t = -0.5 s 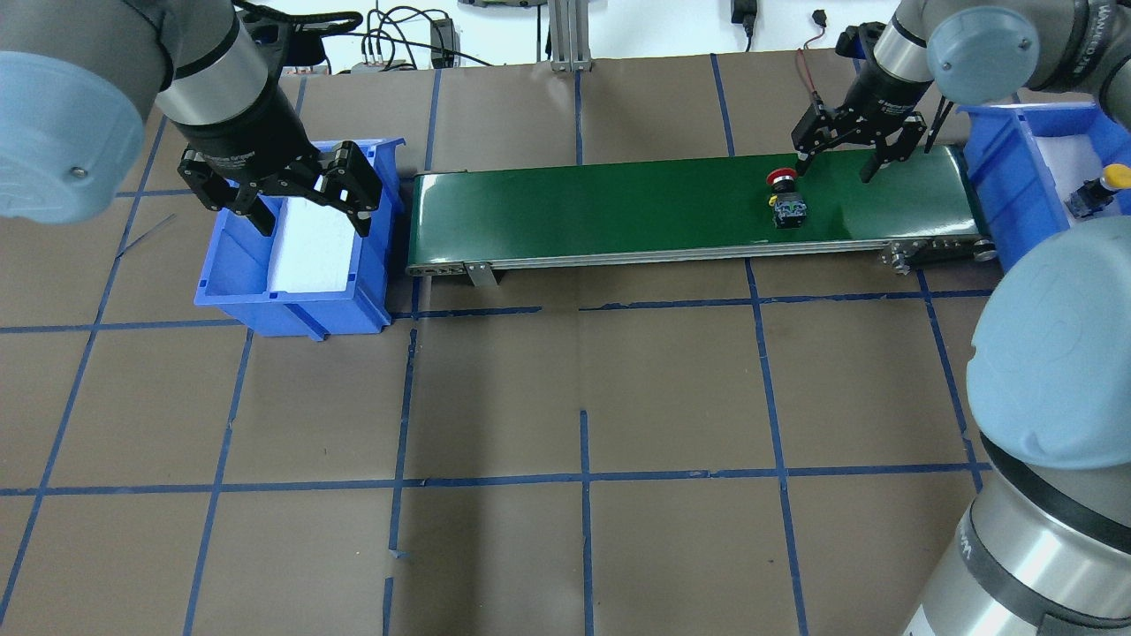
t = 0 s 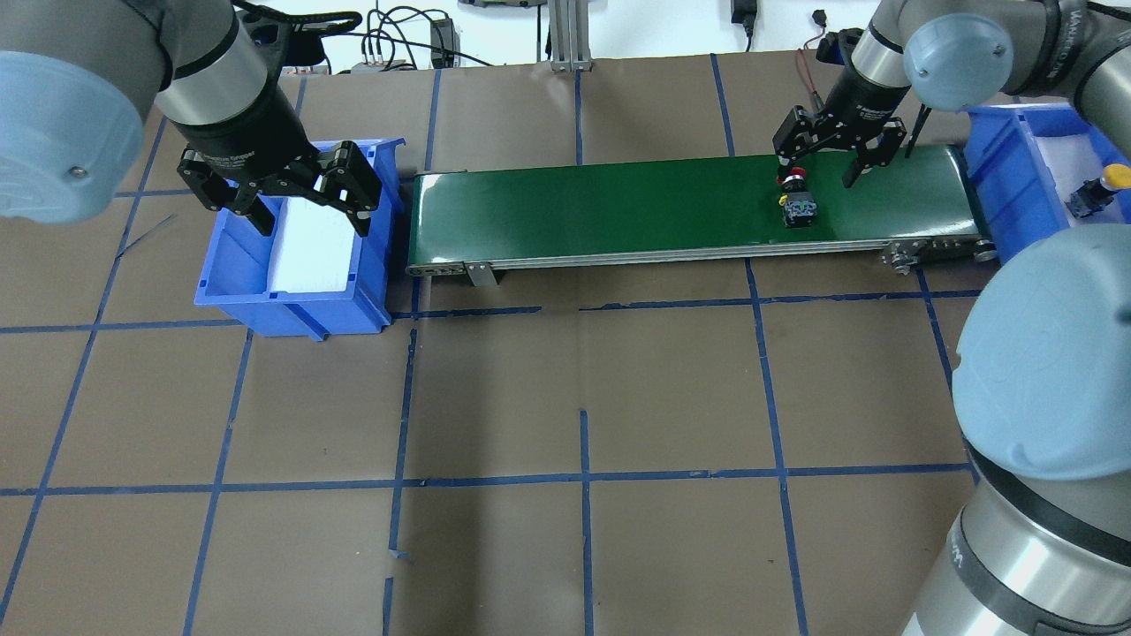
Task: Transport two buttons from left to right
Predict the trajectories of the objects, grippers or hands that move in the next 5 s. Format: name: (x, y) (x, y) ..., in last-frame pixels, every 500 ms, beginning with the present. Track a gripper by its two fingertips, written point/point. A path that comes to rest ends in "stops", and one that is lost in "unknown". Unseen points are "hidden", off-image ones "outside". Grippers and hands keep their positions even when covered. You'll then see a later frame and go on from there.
red-capped push button: (797, 198) (826, 184) (856, 171) (936, 155) (1059, 139) (1087, 155) (1068, 174) (1057, 178) stops
robot's right gripper: (785, 177)/(844, 184) (780, 185)/(836, 191) (825, 177)/(846, 177) (933, 119)/(957, 117) (1097, 107)/(1121, 101) (1077, 149)/(1098, 144) (1061, 164)/(1081, 161) (1054, 155)/(1096, 149) (1007, 85)/(1081, 75) (811, 76)/(894, 66) (778, 135)/(867, 127)

